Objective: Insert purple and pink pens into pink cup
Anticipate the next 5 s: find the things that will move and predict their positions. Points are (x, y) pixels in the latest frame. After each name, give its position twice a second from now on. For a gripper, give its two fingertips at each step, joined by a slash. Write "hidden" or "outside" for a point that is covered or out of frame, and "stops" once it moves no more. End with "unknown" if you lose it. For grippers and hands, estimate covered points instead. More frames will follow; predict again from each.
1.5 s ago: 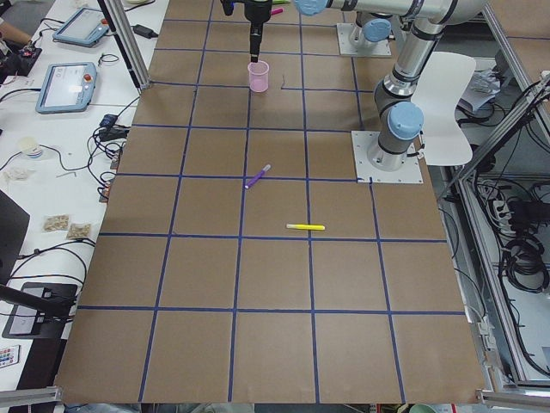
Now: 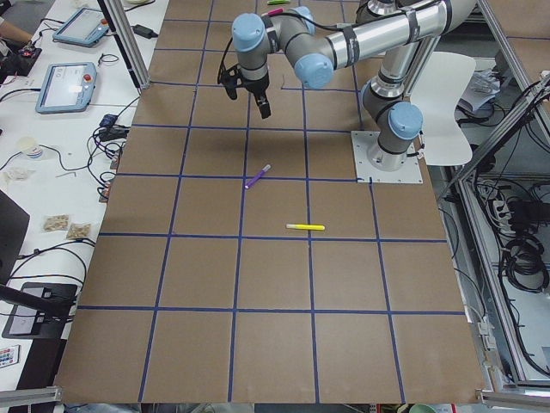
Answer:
pink pen: (272, 13) (272, 13) (272, 13) (272, 13) (272, 13) (272, 13) (272, 13) (272, 12) (271, 4) (261, 4) (247, 8)
left gripper: (265, 119)/(268, 114) (262, 144)/(262, 139) (260, 170)/(255, 163) (259, 184)/(251, 177) (259, 188)/(249, 180) (258, 189)/(249, 181) (257, 187)/(249, 181) (255, 186)/(250, 181) (254, 185)/(250, 181) (252, 181)/(248, 177) (249, 176)/(246, 172)

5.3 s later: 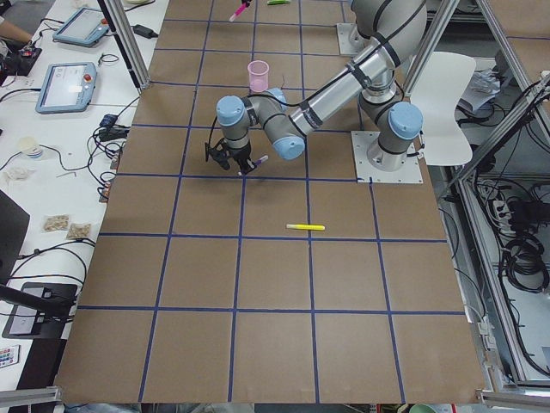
purple pen: (253, 165) (253, 161) (252, 156) (251, 150) (249, 143) (245, 117) (243, 87) (250, 63) (254, 51) (256, 51) (256, 55)
pink pen: (240, 10) (247, 31) (255, 52) (259, 65) (261, 70) stops
left gripper: (247, 173)/(244, 169) (247, 168)/(244, 165) (247, 164)/(243, 161) (245, 158)/(242, 154) (243, 151)/(240, 147) (239, 122)/(238, 117) (237, 90)/(237, 85) (242, 62)/(244, 58) (246, 47)/(248, 44) stops
right gripper: (247, 6)/(244, 3) (253, 26)/(249, 25) (258, 47)/(254, 46) (261, 59)/(258, 59) (263, 63)/(259, 63) outside outside outside outside outside outside

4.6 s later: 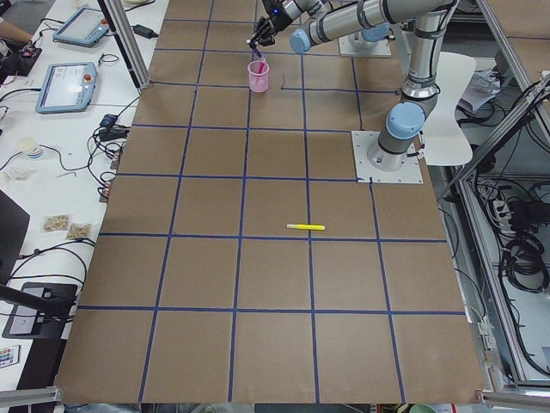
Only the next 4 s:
purple pen: (256, 51) (256, 56) (256, 62) (255, 68) (258, 77) stops
left gripper: (250, 46)/(252, 42) (249, 50)/(251, 47) (248, 55)/(250, 51) (248, 59)/(249, 56) (250, 62)/(246, 52) (248, 63)/(246, 53) (245, 63)/(245, 55) (245, 62)/(247, 56) (252, 59)/(253, 53)

